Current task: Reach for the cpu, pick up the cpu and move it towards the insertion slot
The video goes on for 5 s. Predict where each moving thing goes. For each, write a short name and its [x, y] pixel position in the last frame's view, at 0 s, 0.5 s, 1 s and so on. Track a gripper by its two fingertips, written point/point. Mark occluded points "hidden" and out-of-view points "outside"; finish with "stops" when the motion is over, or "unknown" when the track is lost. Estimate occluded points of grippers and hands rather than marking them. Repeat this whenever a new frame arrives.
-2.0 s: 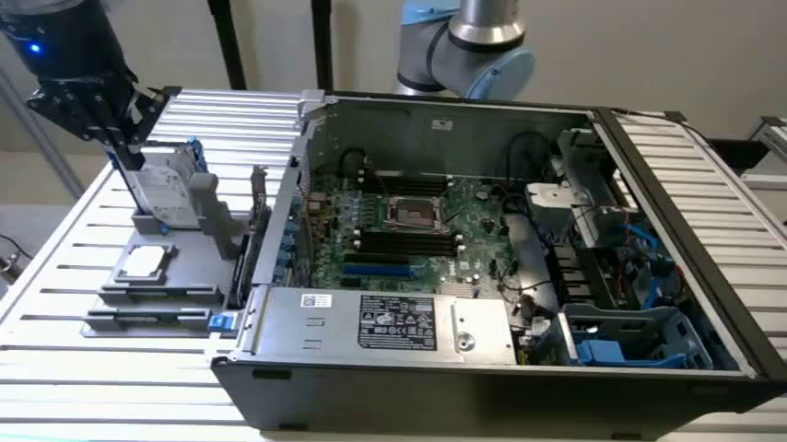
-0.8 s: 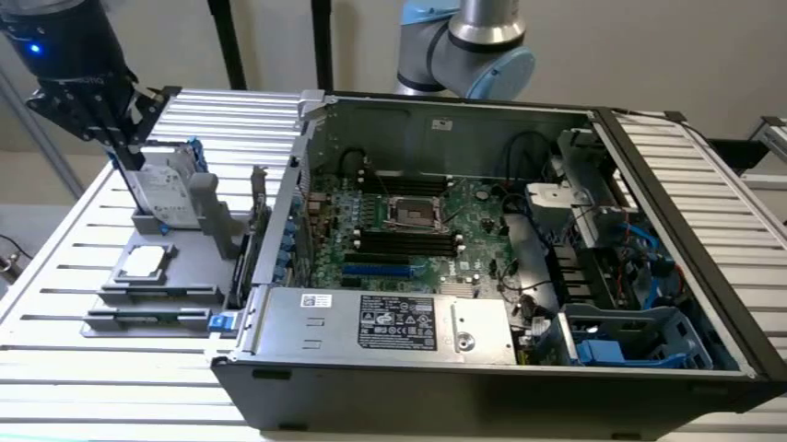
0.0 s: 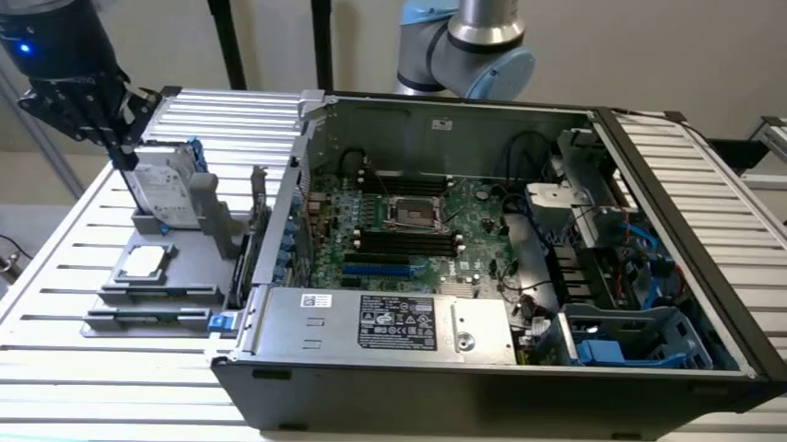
gripper: [132, 168]/[132, 168] [117, 169]/[116, 169] [103, 170]/[102, 170] [100, 170]/[99, 170] [101, 171]/[98, 170] [109, 171]/[89, 170] [120, 172]/[78, 171] [127, 177]/[76, 175] [130, 184]/[79, 182] [132, 191]/[83, 190] [135, 198]/[86, 197]

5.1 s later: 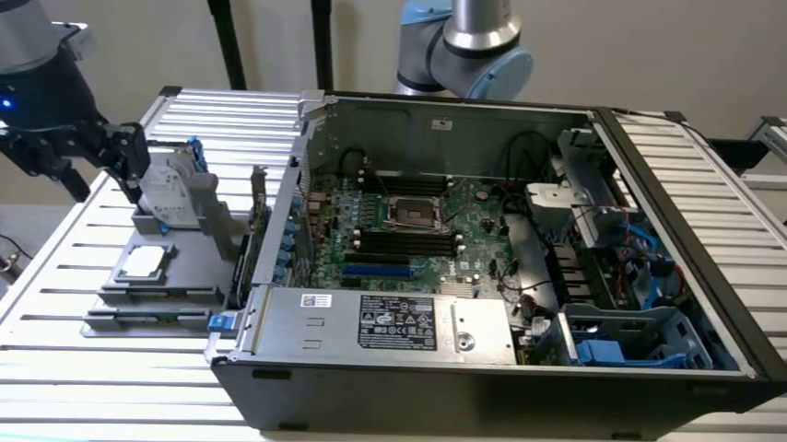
gripper: [135, 200]/[87, 199] [139, 207]/[91, 206] [143, 213]/[95, 212] [146, 219]/[99, 218] [148, 225]/[102, 224] [151, 231]/[105, 230] [153, 237]/[108, 237] [155, 243]/[110, 243] [157, 249]/[112, 248] [159, 253]/[115, 253] [160, 257]/[117, 257]

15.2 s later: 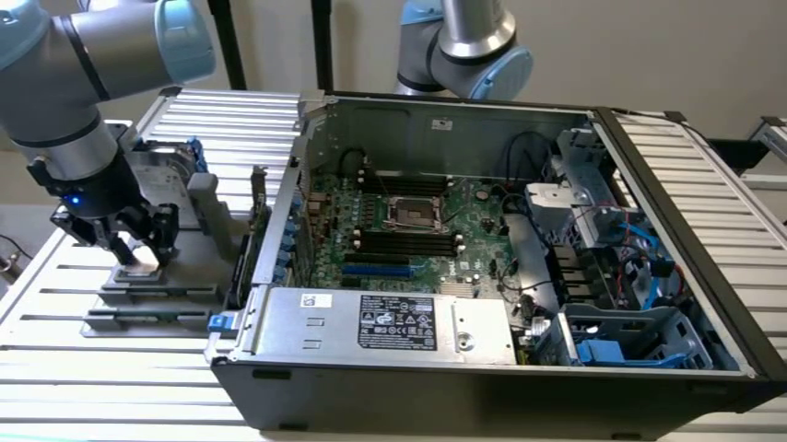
square silver CPU: [144, 260] [142, 258] [139, 252] [132, 242] [124, 231] [118, 219] [117, 206] [119, 193] [131, 179] [145, 167] [164, 160]
gripper: [163, 261]/[130, 261] [163, 261]/[130, 261] [159, 254]/[125, 254] [154, 244]/[118, 244] [149, 233]/[112, 233] [145, 221]/[107, 221] [142, 209]/[102, 208] [146, 195]/[105, 195] [156, 181]/[114, 181] [172, 169]/[128, 168] [192, 163]/[148, 163]

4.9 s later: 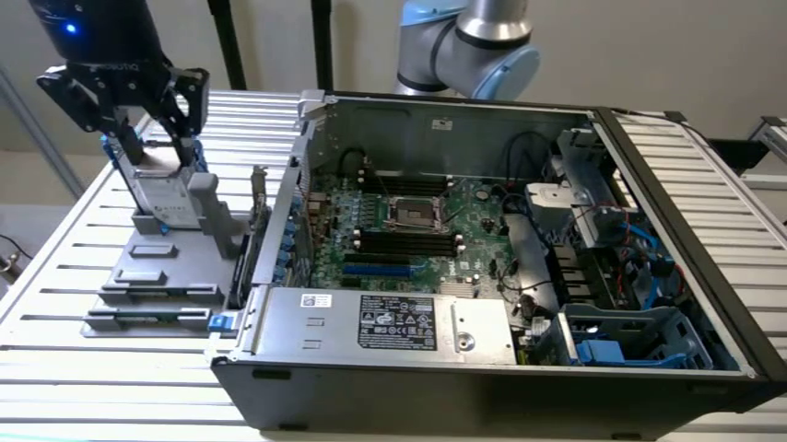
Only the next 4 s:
square silver CPU: [159, 161] [180, 159] [202, 158] [224, 158] [246, 158] [269, 158] [291, 158] [313, 156] [334, 155]
gripper: [187, 164]/[144, 164] [209, 162]/[165, 162] [230, 162]/[187, 161] [252, 161]/[209, 161] [274, 161]/[231, 161] [296, 161]/[253, 160] [318, 161]/[275, 160] [339, 159]/[297, 159] [360, 158]/[319, 158]

